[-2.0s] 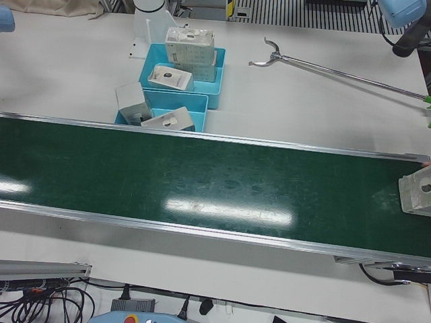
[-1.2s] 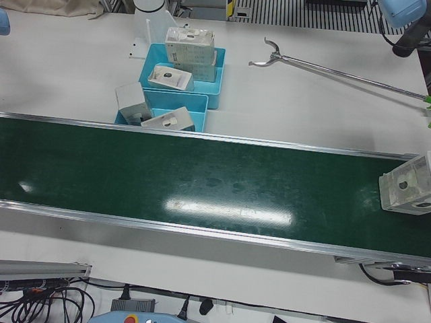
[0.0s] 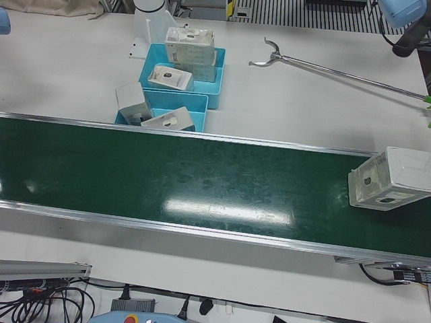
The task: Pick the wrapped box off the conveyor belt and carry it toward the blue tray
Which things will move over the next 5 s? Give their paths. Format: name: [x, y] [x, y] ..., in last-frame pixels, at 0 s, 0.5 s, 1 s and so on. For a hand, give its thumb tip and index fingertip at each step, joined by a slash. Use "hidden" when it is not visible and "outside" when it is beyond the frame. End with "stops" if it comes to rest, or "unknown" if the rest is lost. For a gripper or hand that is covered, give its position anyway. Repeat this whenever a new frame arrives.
plastic-wrapped white box: [390, 179] [377, 177] [364, 175] [350, 173] [336, 172] [322, 170] [308, 169] [293, 167] [279, 166] [264, 164] [249, 162]

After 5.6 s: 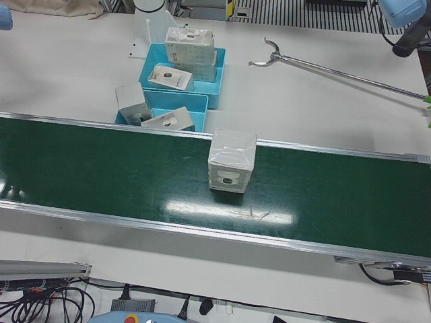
plastic-wrapped white box: [232, 160] [217, 158] [203, 157] [190, 155] [176, 154] [163, 153] [150, 151] [137, 150] [123, 148] [110, 147] [97, 146]

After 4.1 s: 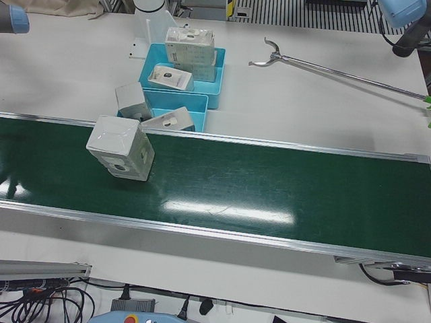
plastic-wrapped white box: [121, 148] [108, 147] [95, 145] [82, 144] [70, 142] [58, 141] [46, 139] [35, 138] [25, 136] [14, 135] [17, 123]
white five-fingered robot hand (left): outside outside outside outside outside outside [9, 107]/[0, 151] [9, 107]/[0, 152] [10, 107]/[0, 152] [11, 108]/[0, 153] [16, 96]/[7, 139]

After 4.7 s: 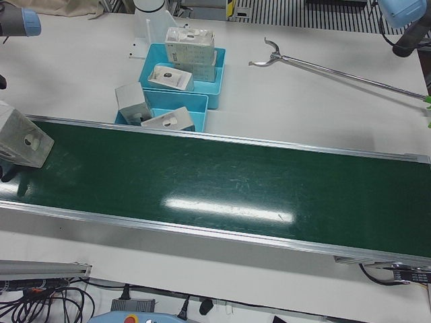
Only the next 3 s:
plastic-wrapped white box: [10, 134] [22, 115] [33, 96] [51, 81] [94, 84] [135, 90] [167, 110]
white five-fingered robot hand (left): [11, 108]/[0, 153] [19, 89]/[12, 129] [28, 70]/[25, 104] [44, 56]/[44, 84] [89, 59]/[93, 85] [124, 57]/[129, 82] [118, 39]/[115, 65]

